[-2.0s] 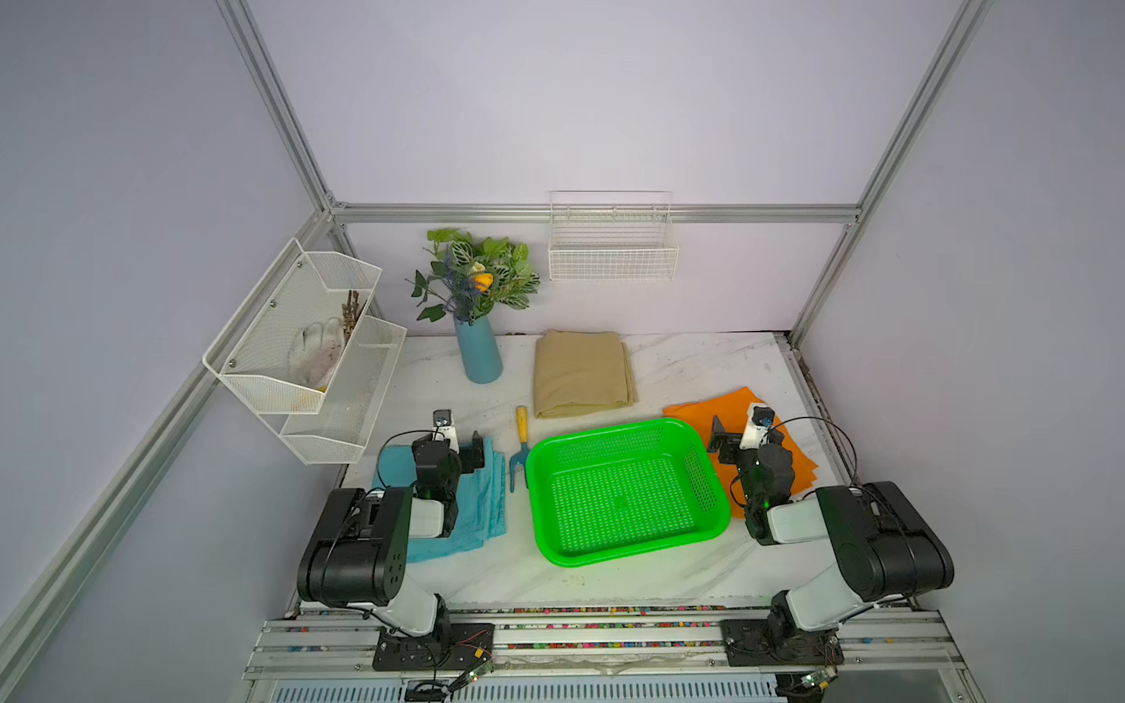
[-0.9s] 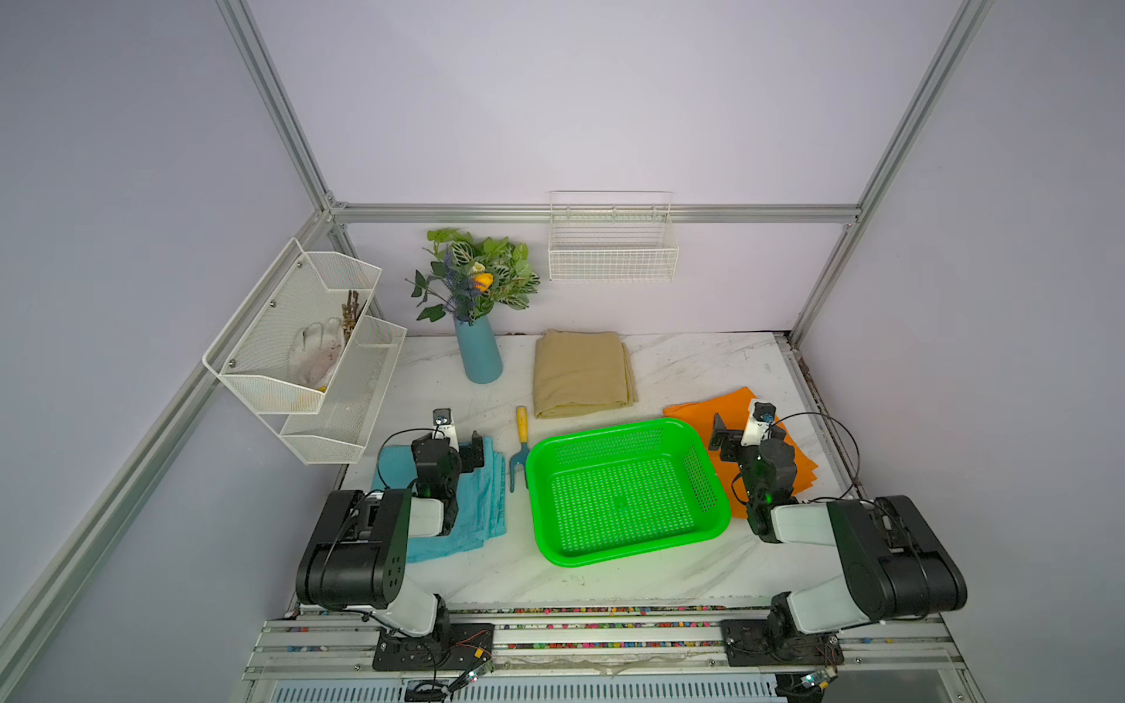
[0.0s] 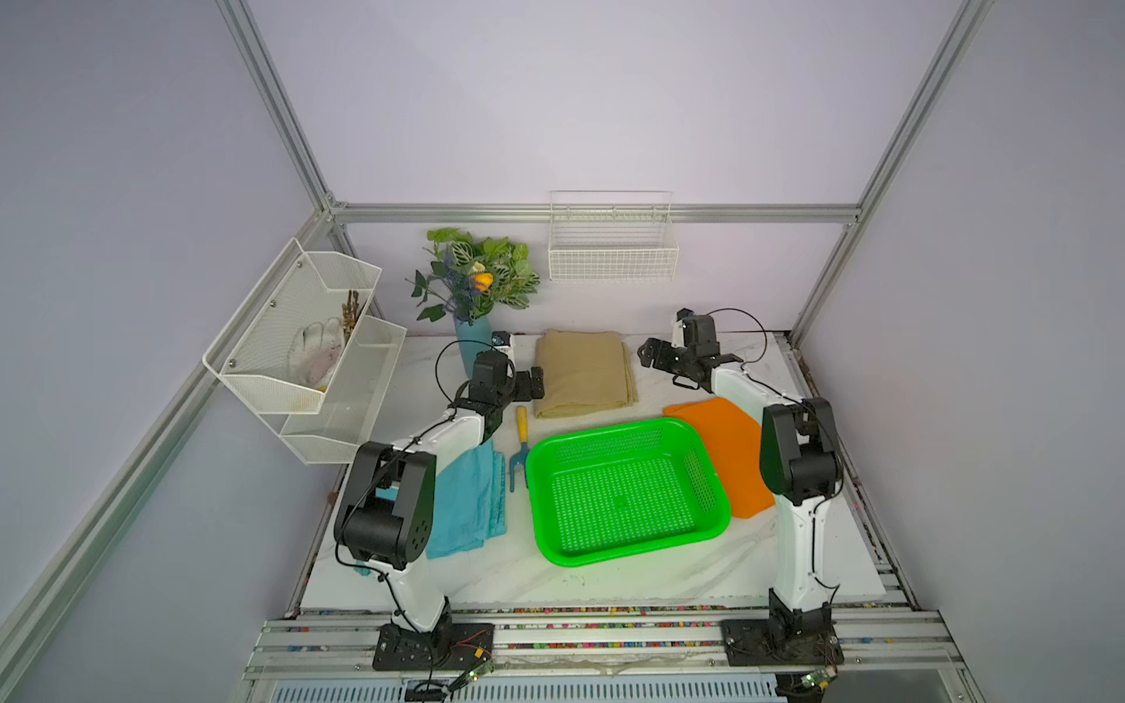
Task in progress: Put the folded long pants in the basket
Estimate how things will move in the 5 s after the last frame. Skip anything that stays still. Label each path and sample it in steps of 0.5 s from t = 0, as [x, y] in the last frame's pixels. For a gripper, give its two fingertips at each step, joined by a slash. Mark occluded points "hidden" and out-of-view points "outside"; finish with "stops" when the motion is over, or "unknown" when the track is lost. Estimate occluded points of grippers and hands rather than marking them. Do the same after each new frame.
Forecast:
folded tan pants: [584, 373] [584, 373] [582, 373] [585, 379] [587, 381] [589, 374] [608, 351] [621, 390] [630, 445] [628, 483] [627, 487]
robot's left gripper: [503, 372]/[541, 371] [498, 393]/[537, 391] [506, 386]/[543, 382] [526, 388]/[558, 378] [549, 384]/[566, 376] [562, 375]/[565, 374] [577, 348]/[580, 346] [584, 375]/[586, 373] [594, 436]/[598, 436] [583, 476]/[587, 476] [580, 497]/[585, 497]
robot's right gripper: [638, 350]/[666, 358] [613, 369]/[637, 380] [611, 377]/[613, 379] [620, 387]/[624, 389] [619, 386]/[623, 389] [617, 369]/[621, 372] [641, 345]/[644, 348] [655, 369]/[659, 372] [671, 423]/[675, 424] [667, 471]/[672, 472] [663, 480]/[668, 481]

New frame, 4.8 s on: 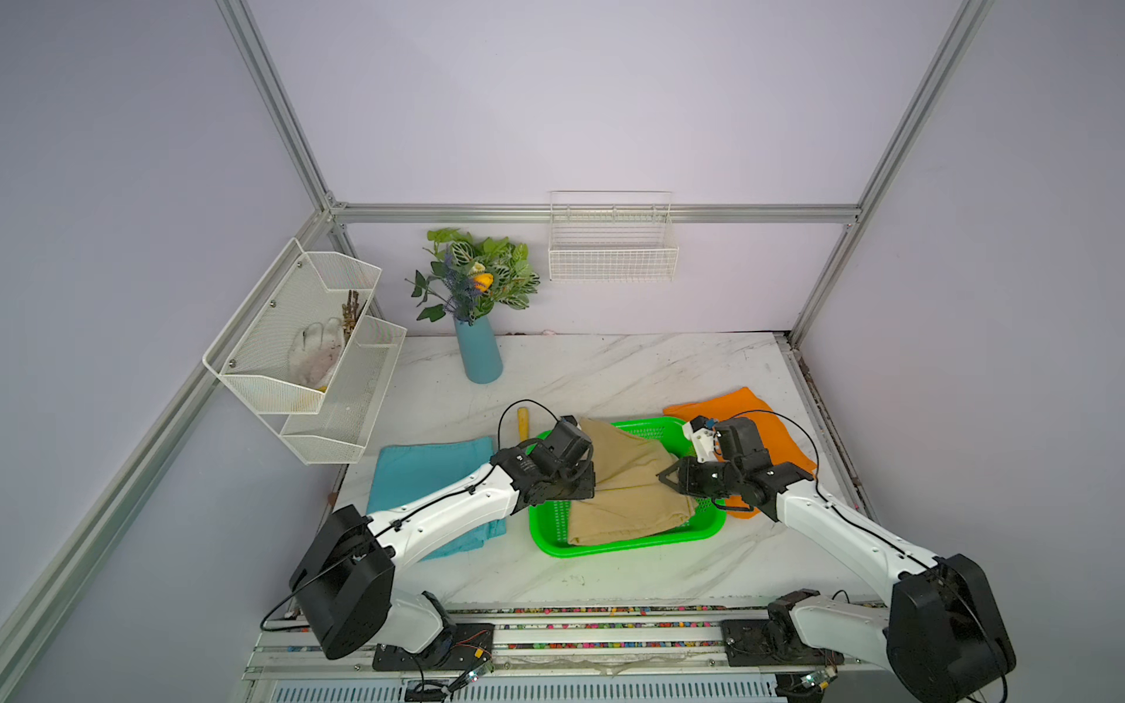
folded tan pants: [626, 485] [629, 490] [626, 490] [626, 490] [626, 490] [625, 488] [619, 460] [608, 417] [602, 390] stops
green plastic basket: [626, 485] [626, 485] [626, 485] [626, 485] [626, 485] [625, 484] [619, 457] [608, 415] [602, 390] stops
robot's left gripper: [582, 482]/[586, 482] [581, 501]/[589, 501] [553, 475]/[598, 481] [509, 454]/[553, 447] [517, 497]/[555, 492] [531, 503]/[554, 500] [534, 478]/[551, 476] [534, 405]/[549, 403] [525, 401]/[564, 396] [508, 378]/[548, 369] [548, 462]/[586, 461]
robot's right gripper: [663, 476]/[668, 477] [663, 484]/[674, 486] [675, 432]/[688, 434] [639, 485]/[649, 486] [668, 433]/[687, 433] [698, 469]/[715, 469] [693, 463]/[701, 463] [677, 405]/[685, 406] [658, 377]/[685, 379] [710, 402]/[733, 406] [707, 453]/[726, 460]

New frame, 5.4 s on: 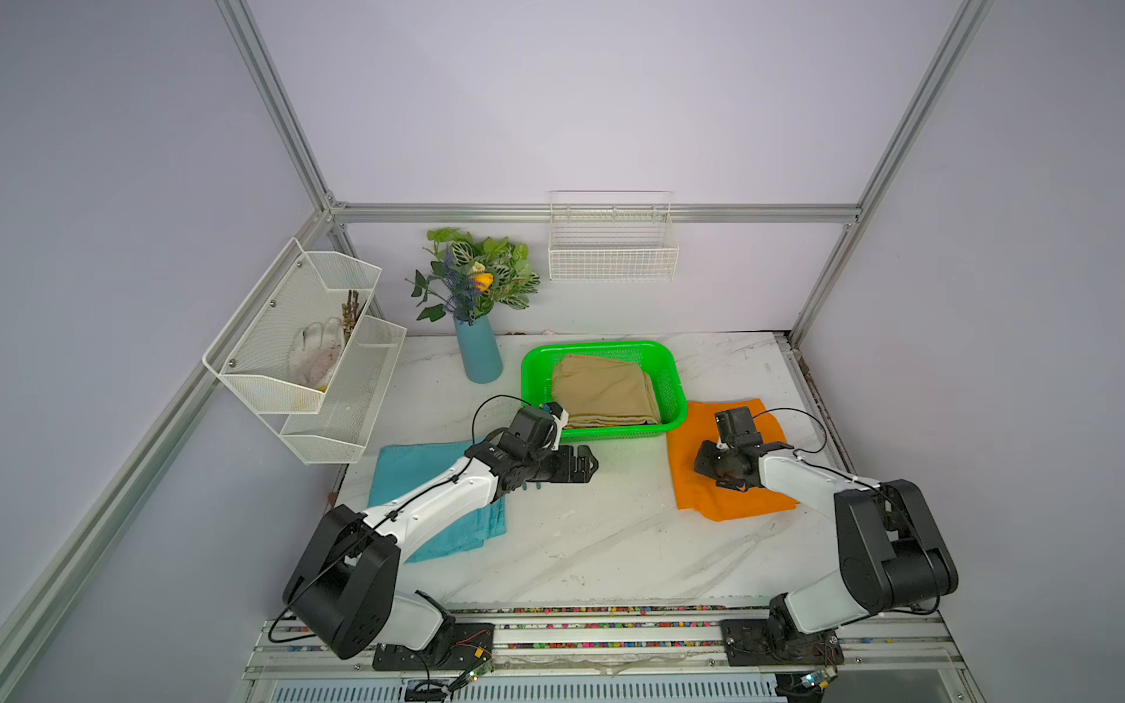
folded orange pants: [729, 459] [690, 516] [678, 529] [678, 528] [677, 527] [656, 528] [640, 529] [636, 527] [630, 524] [632, 516] [633, 458]
robot's left gripper: [559, 466]/[597, 466] [559, 479]/[597, 480] [592, 493]/[628, 501] [609, 493]/[645, 503] [636, 514]/[644, 519] [617, 520]/[622, 522] [595, 522]/[601, 524] [589, 521]/[595, 522] [585, 519]/[591, 521] [587, 519]/[593, 521] [617, 477]/[623, 479]
robot's right gripper: [695, 465]/[712, 472] [643, 519]/[660, 524] [648, 501]/[671, 506] [688, 505]/[709, 513] [677, 499]/[695, 507] [659, 493]/[684, 504] [656, 495]/[690, 508] [681, 496]/[719, 512] [656, 511]/[677, 523] [665, 517]/[669, 520] [665, 463]/[670, 466]

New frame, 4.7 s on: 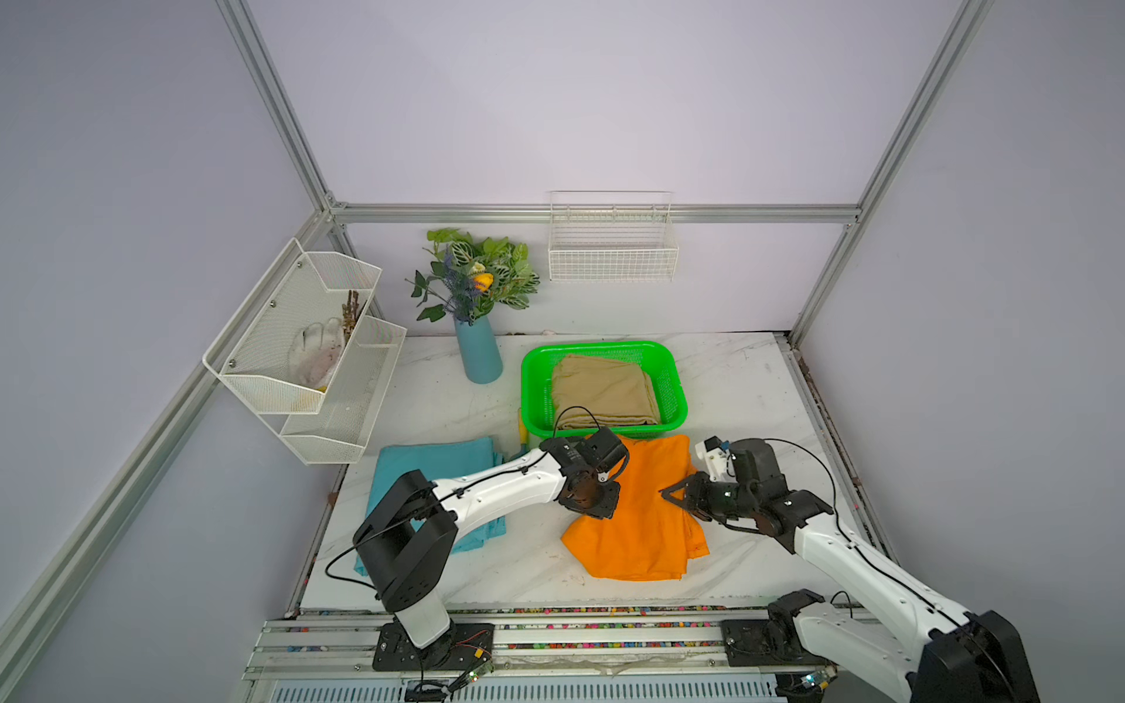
folded orange pants: [636, 510] [630, 413] [611, 381] [602, 383] stops
robot's left gripper: [600, 508]/[606, 510] [616, 425]/[623, 426] [584, 374]/[590, 374] [568, 387]/[573, 386] [567, 401]/[572, 400] [556, 394]/[590, 386] [524, 350]/[563, 343] [451, 433]/[494, 420] [396, 489]/[440, 462] stops
robot's right gripper: [665, 493]/[670, 497] [656, 409]/[662, 412] [628, 362]/[634, 364] [632, 380]/[637, 382] [635, 391]/[641, 394] [643, 368]/[663, 376] [606, 343]/[630, 347] [493, 486]/[519, 476] [469, 490]/[498, 483] [473, 493]/[504, 489] [486, 489]/[486, 489]

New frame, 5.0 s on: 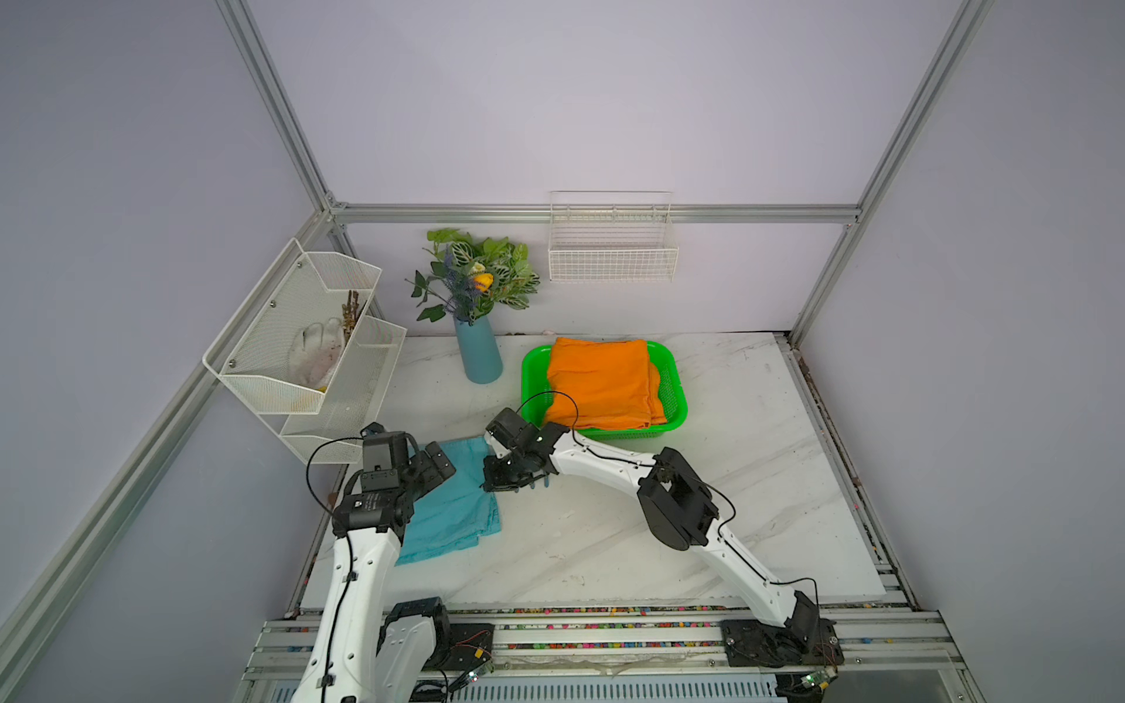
folded teal pants: [429, 501] [473, 480] [473, 480] [465, 481] [472, 485] [483, 488] [478, 487] [474, 485] [465, 479] [458, 448] [497, 397]
robot's left gripper: [400, 485]/[442, 456] [420, 489]/[459, 463] [414, 490]/[455, 465] [409, 489]/[450, 463] [408, 499]/[447, 471] [414, 509]/[449, 482] [431, 500]/[446, 488] [439, 483]/[441, 481] [442, 464]/[443, 463] [442, 437]/[443, 436] [494, 350]/[495, 349]
robot's right gripper: [486, 489]/[486, 489] [528, 462]/[529, 462] [510, 464]/[529, 461] [506, 461]/[520, 460] [527, 466]/[529, 466] [537, 465]/[538, 465] [535, 470]/[536, 469] [528, 474]/[529, 474] [502, 471]/[503, 470] [492, 460]/[493, 459] [501, 424]/[502, 424]

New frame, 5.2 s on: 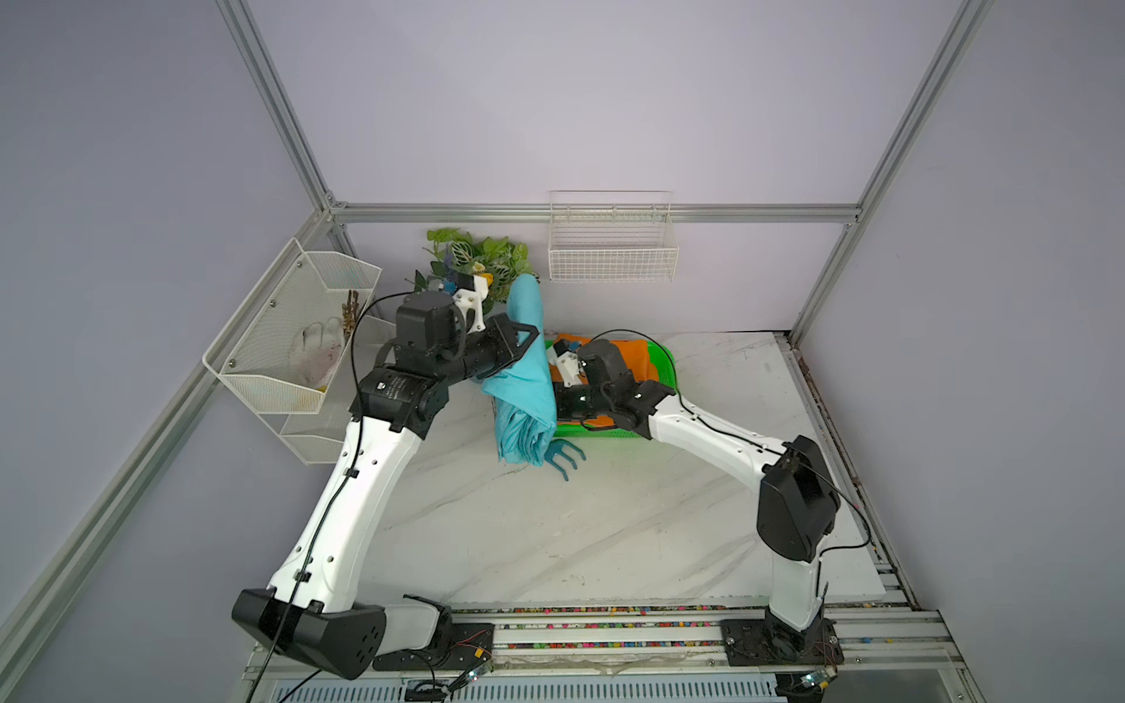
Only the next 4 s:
folded teal pants: [520, 376] [601, 360] [657, 352] [619, 378] stops
robot's left gripper: [534, 332]/[536, 331] [644, 305]/[646, 304] [651, 324]/[652, 323] [575, 365]/[577, 364] [568, 378]/[580, 370] [537, 357]/[572, 354] [446, 447]/[488, 447] [436, 434]/[477, 433] [444, 431]/[485, 434]
robot's right gripper: [527, 406]/[528, 406] [637, 372]/[638, 372] [687, 366]/[688, 367] [662, 372]/[663, 372] [662, 378]/[670, 382] [690, 342]/[722, 349] [712, 436]/[744, 440] [712, 425]/[751, 426] [712, 421]/[754, 422]

